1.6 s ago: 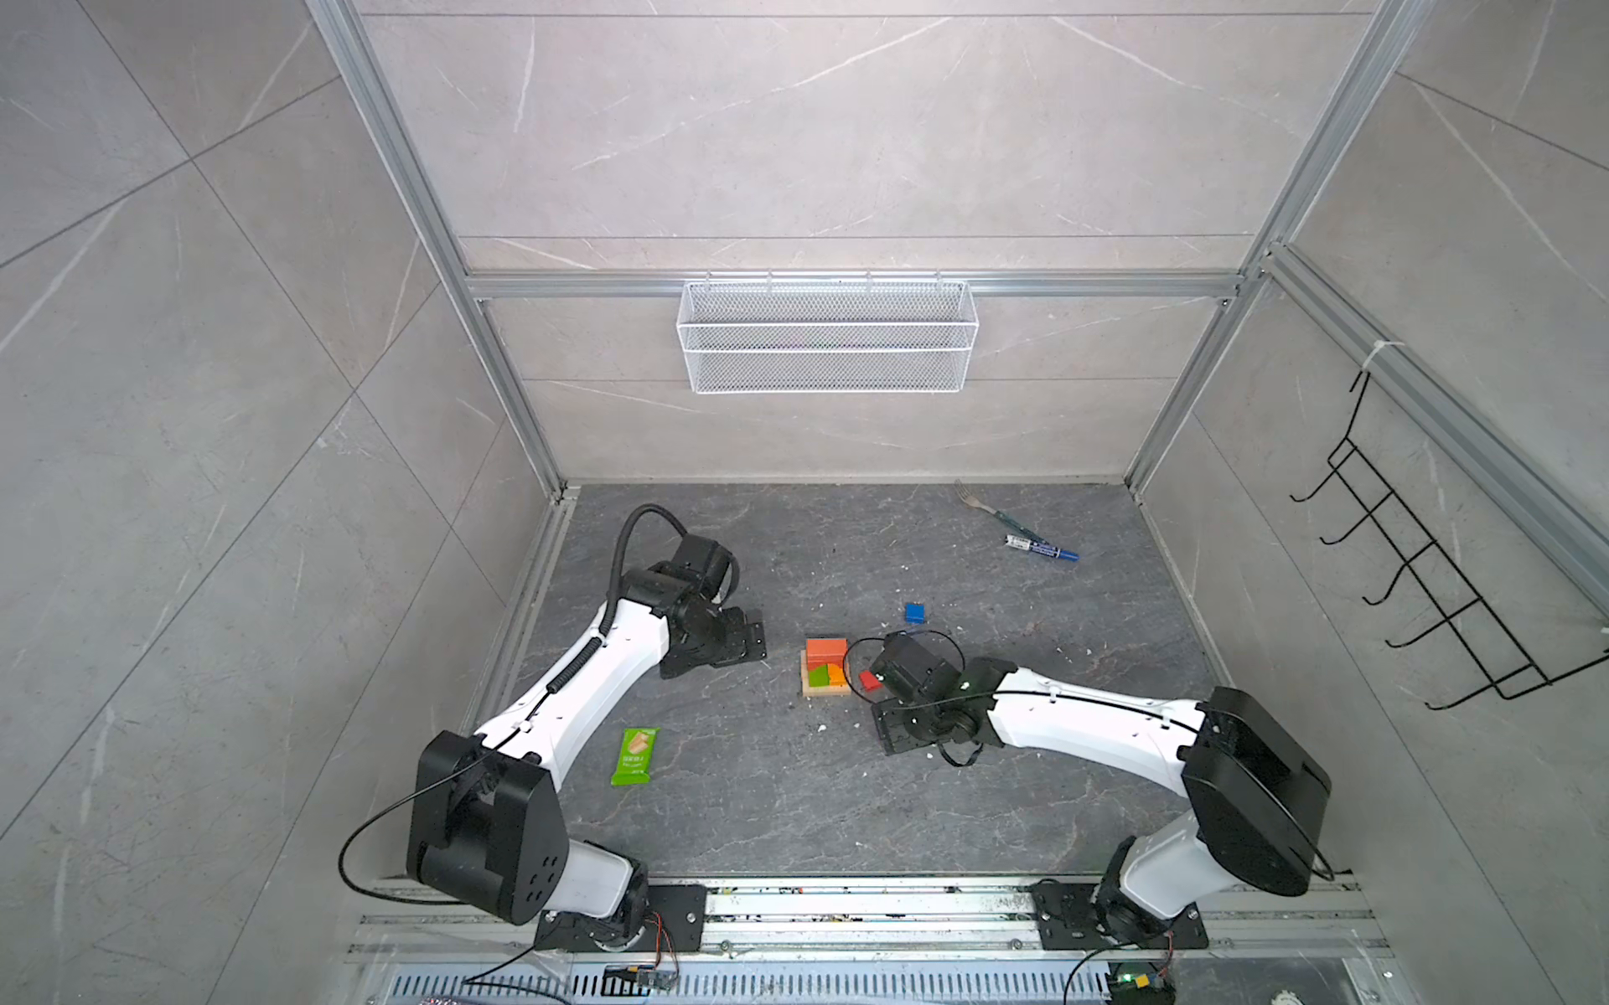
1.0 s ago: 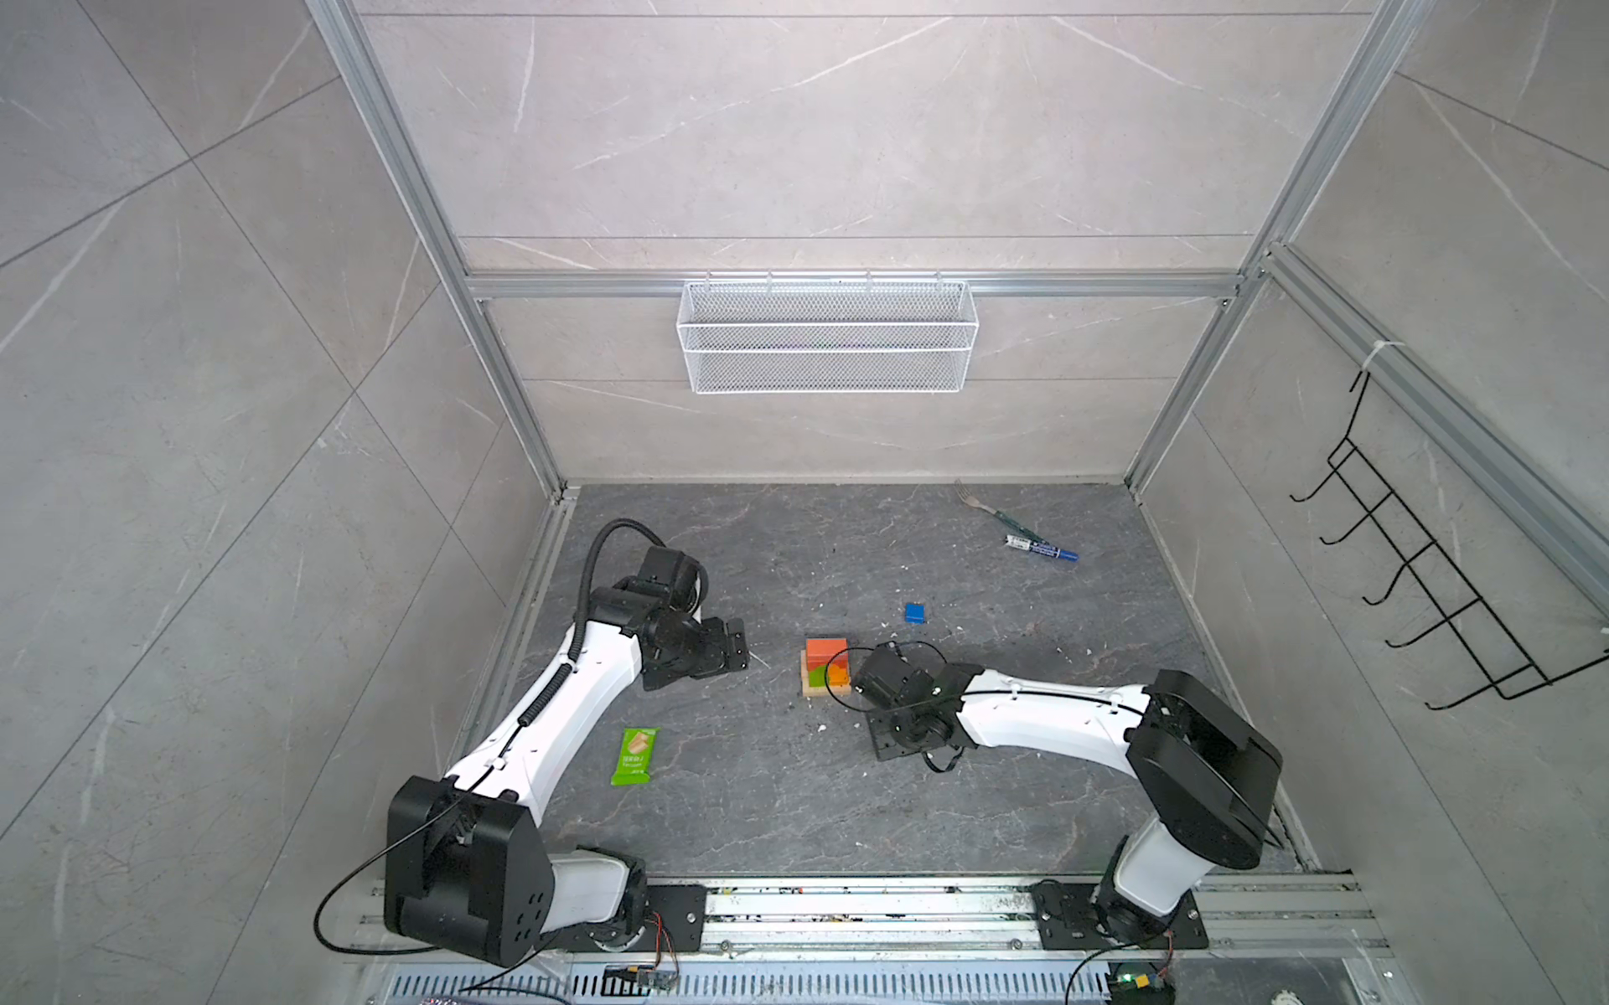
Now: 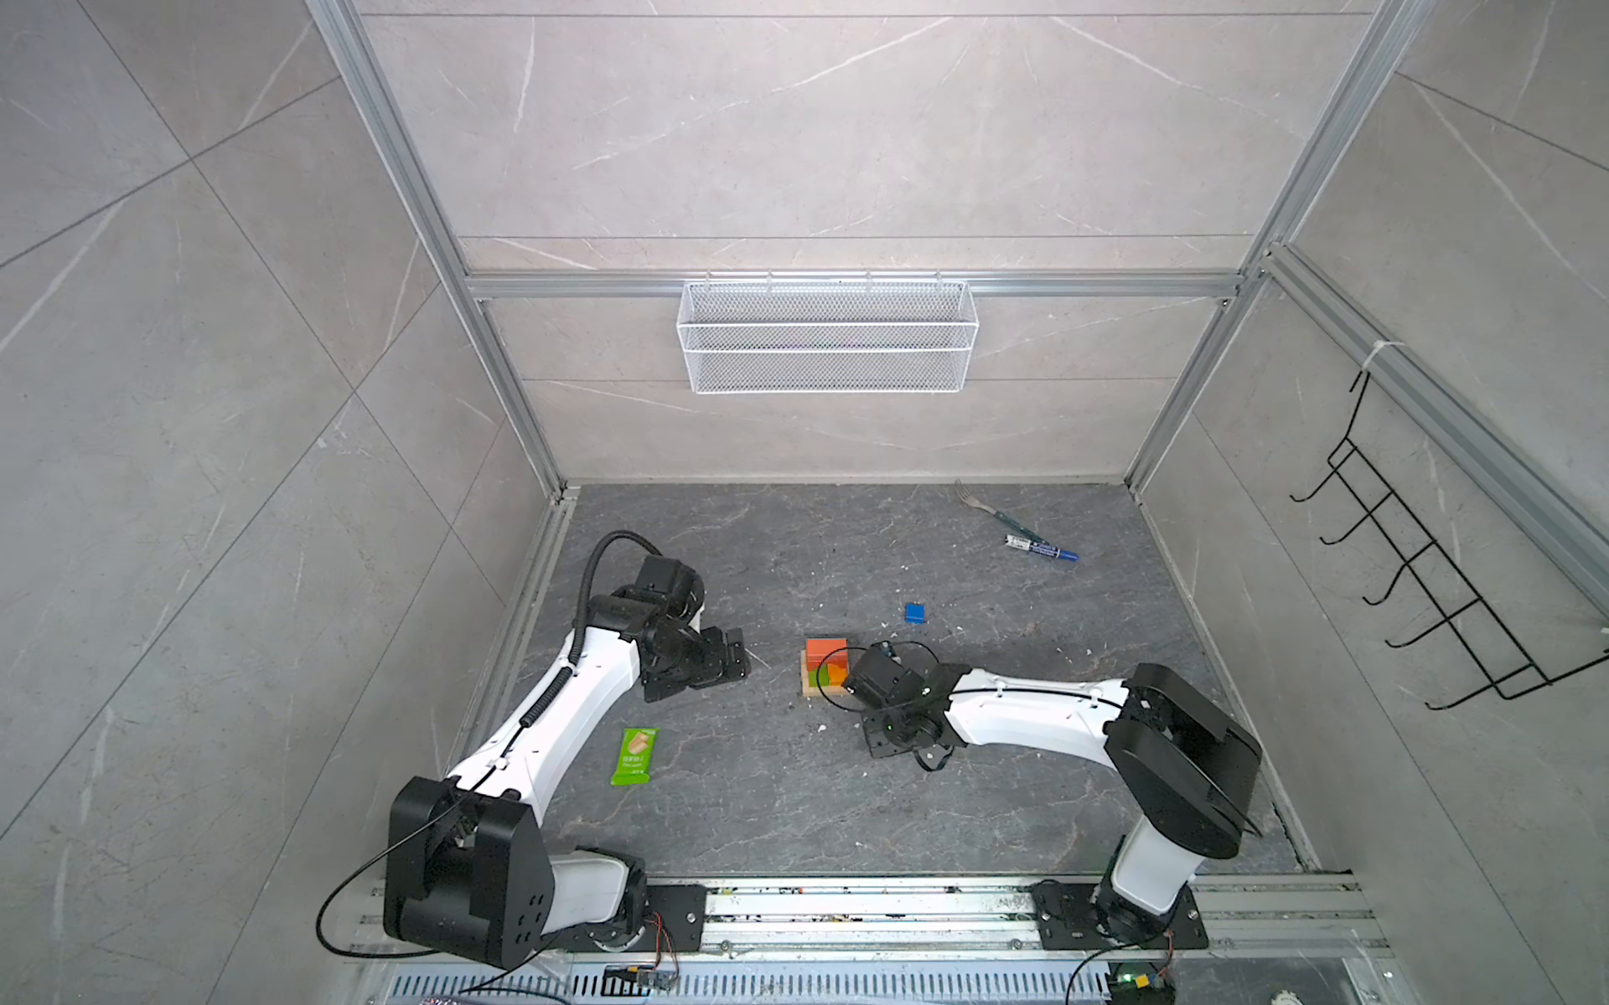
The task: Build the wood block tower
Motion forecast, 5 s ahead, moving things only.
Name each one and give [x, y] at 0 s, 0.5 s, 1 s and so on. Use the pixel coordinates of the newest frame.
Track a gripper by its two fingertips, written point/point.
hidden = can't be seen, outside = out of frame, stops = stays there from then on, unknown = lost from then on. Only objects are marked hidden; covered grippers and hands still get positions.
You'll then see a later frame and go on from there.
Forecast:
robot's right gripper: [885, 732]/[892, 731] [880, 714]/[882, 714] [862, 678]/[864, 678] [843, 653]/[845, 653] [827, 645]/[829, 645] [826, 642]/[827, 642] [825, 645]/[827, 645] [826, 641]/[829, 641] [822, 641]/[830, 641] [818, 641]/[835, 640] [829, 627]/[855, 625]

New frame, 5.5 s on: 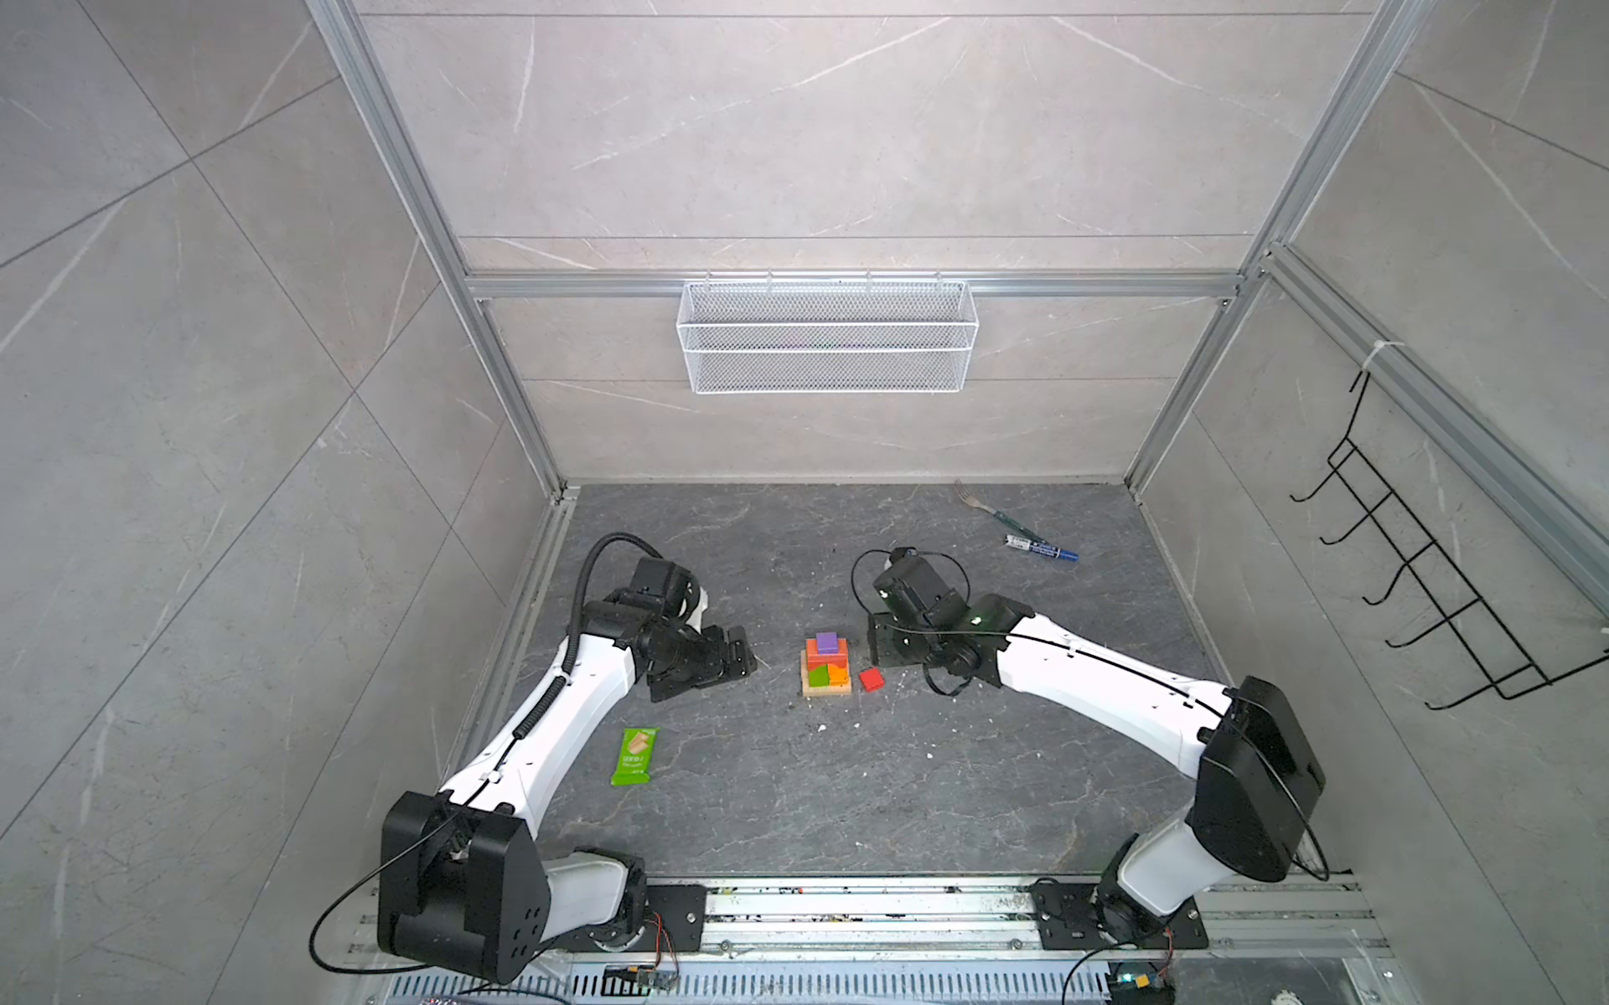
robot's right gripper: [874, 636]/[900, 634] [885, 674]/[916, 667] [875, 688]/[905, 679] [868, 687]/[892, 679] [869, 681]/[886, 676] [873, 676]/[884, 673] [886, 676]/[887, 675] [893, 652]/[894, 652] [880, 631]/[881, 631] [839, 631]/[840, 631] [830, 637]/[832, 637]

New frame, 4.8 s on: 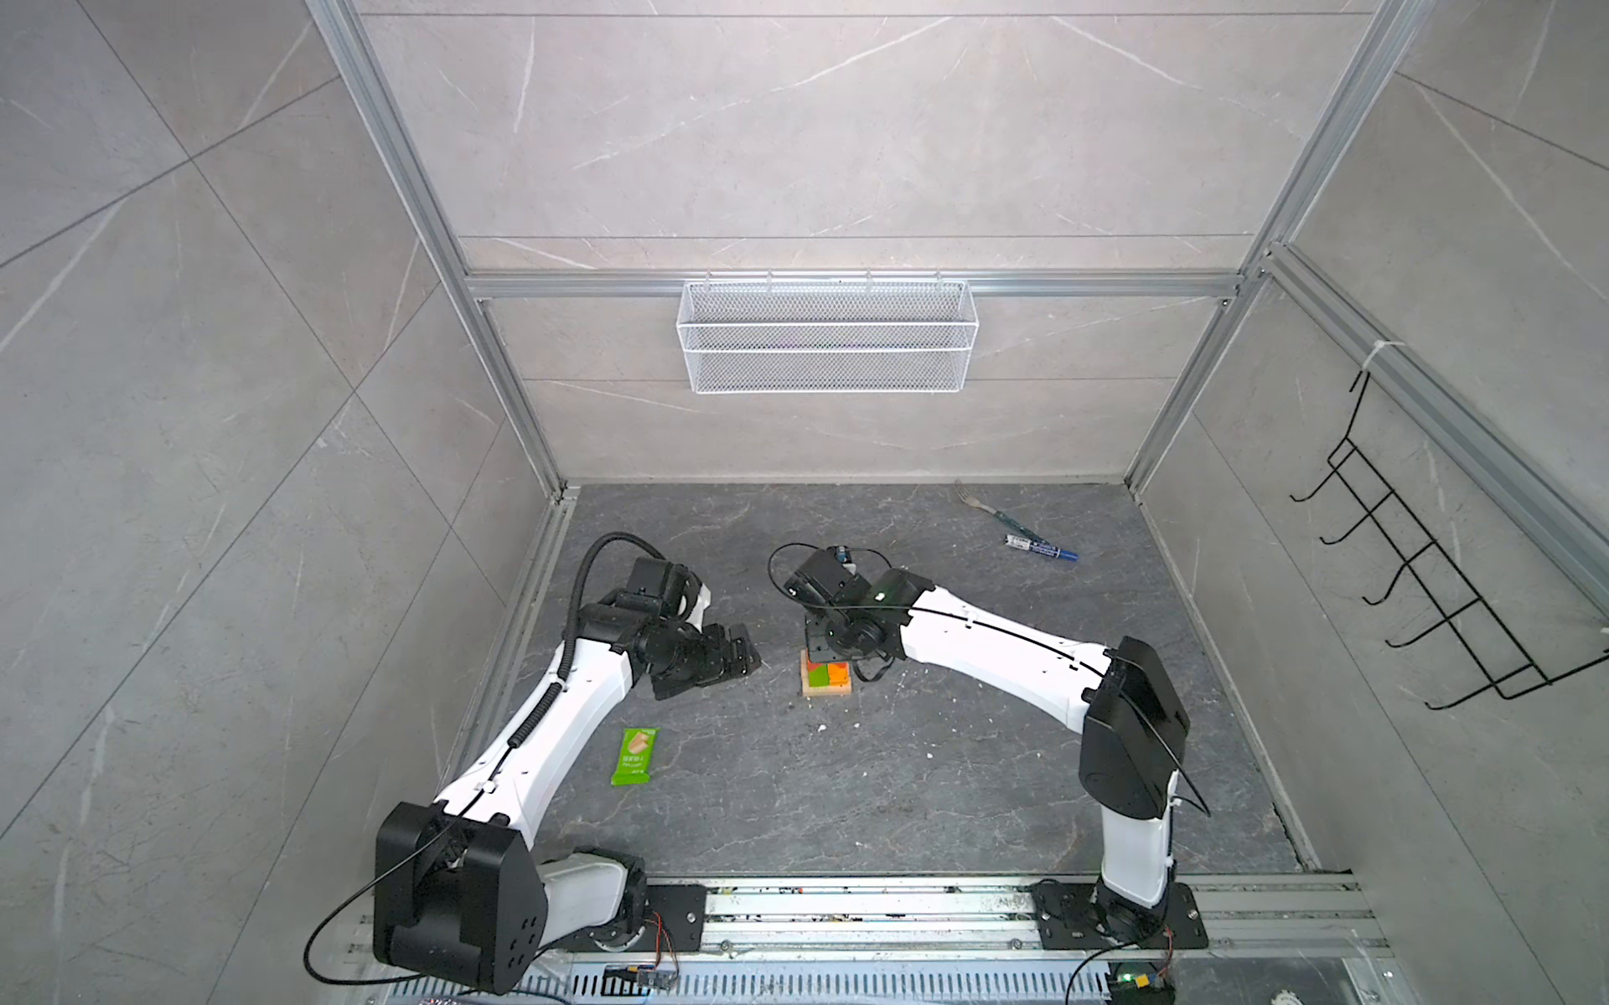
robot's right gripper: [832, 638]/[834, 638] [828, 631]/[829, 631] [826, 638]/[828, 638] [824, 638]/[830, 638] [821, 640]/[833, 639] [823, 640]/[831, 640] [819, 641]/[834, 640] [811, 637]/[843, 634] [825, 623]/[874, 619] [891, 613]/[939, 610] [901, 613]/[942, 613]

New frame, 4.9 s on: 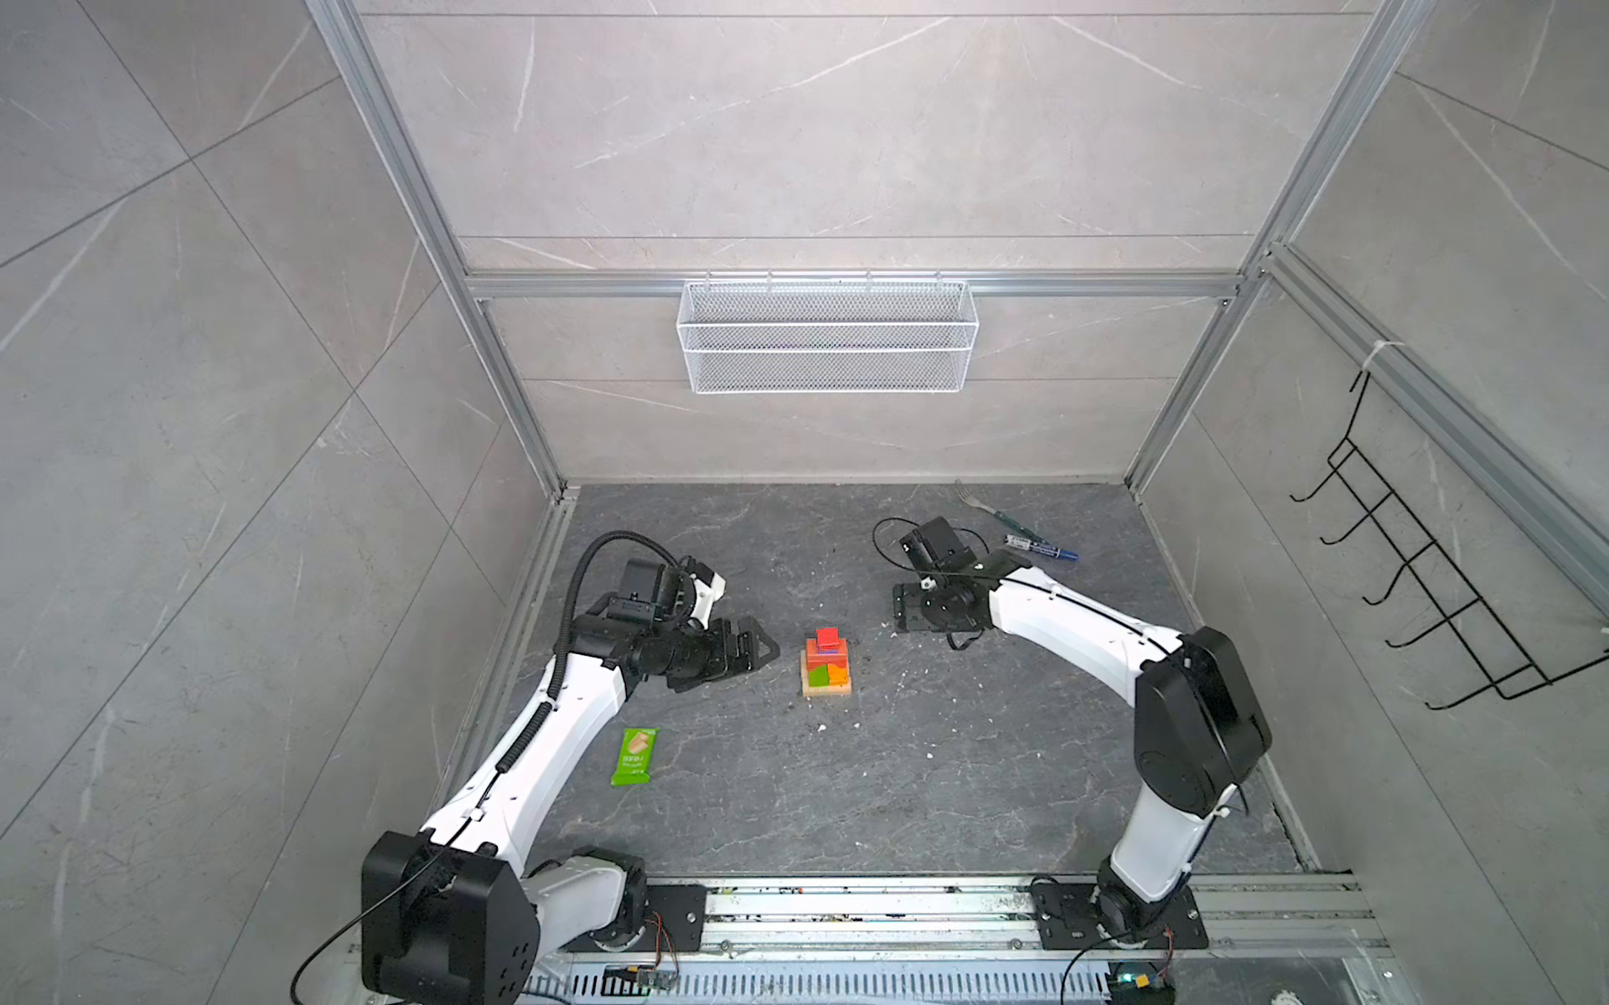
robot's right gripper: [902, 614]/[945, 614] [895, 603]/[930, 604] [905, 611]/[931, 612] [909, 613]/[925, 614] [916, 613]/[917, 613] [911, 596]/[912, 596] [885, 611]/[887, 611] [850, 616]/[852, 615] [829, 625]/[831, 625] stops

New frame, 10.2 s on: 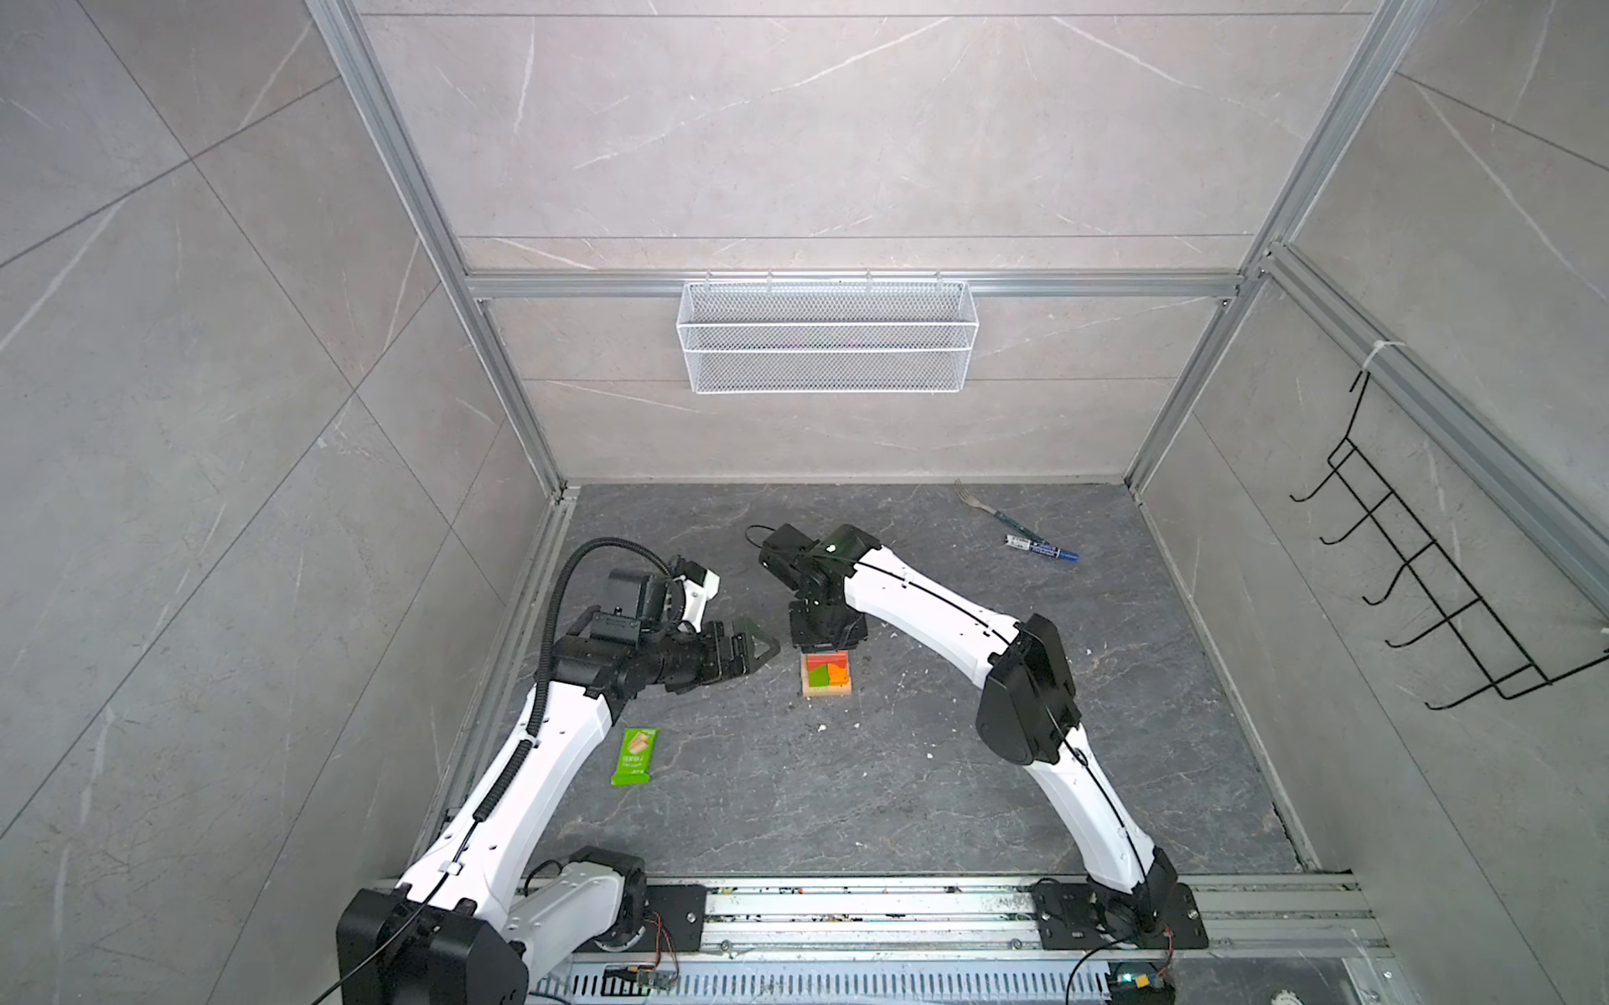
robot's left gripper: [729, 663]/[777, 647] [730, 663]/[778, 648] [730, 663]/[778, 648] [730, 663]/[778, 648] [730, 663]/[778, 648] [730, 663]/[778, 648] [724, 660]/[775, 645] [688, 632]/[748, 628] [619, 634]/[681, 627] [617, 639]/[677, 636] [598, 642]/[659, 631]
robot's right gripper: [823, 646]/[828, 646] [825, 646]/[827, 646] [825, 646]/[828, 646] [821, 646]/[833, 645] [814, 646]/[841, 643] [797, 624]/[850, 618] [824, 610]/[891, 598] [929, 609]/[996, 600] [991, 622]/[1061, 617] [1007, 621]/[1075, 624] [1037, 616]/[1105, 628]

